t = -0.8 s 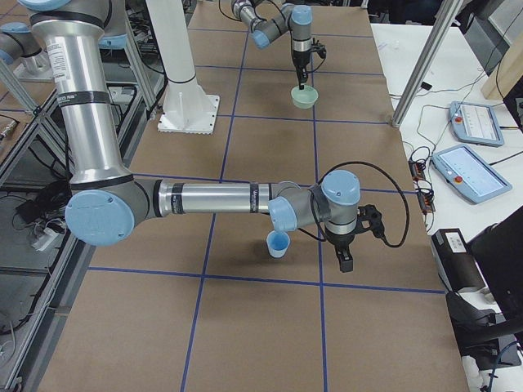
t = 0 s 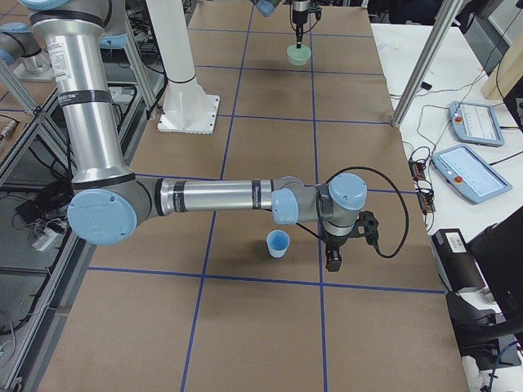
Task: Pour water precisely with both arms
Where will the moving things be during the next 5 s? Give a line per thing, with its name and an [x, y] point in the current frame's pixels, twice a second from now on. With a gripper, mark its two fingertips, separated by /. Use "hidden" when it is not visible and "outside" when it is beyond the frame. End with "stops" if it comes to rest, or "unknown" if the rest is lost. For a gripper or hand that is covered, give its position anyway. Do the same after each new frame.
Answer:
light green bowl: [299, 55] [286, 48] [284, 49] stops
robot's left gripper: [296, 47]/[296, 47] [285, 43]/[285, 43] [284, 46]/[284, 46] [284, 43]/[284, 46] [292, 29]/[292, 35] [309, 1]/[306, 10] outside/[299, 0] outside outside stops
robot's right gripper: [325, 240]/[328, 267] [324, 237]/[328, 264] [325, 236]/[329, 262] [326, 234]/[330, 261] [326, 231]/[331, 258] [321, 236]/[325, 263] [308, 239]/[310, 266] [298, 239]/[300, 266] [296, 238]/[297, 266] [295, 231]/[294, 259] [290, 236]/[289, 263]

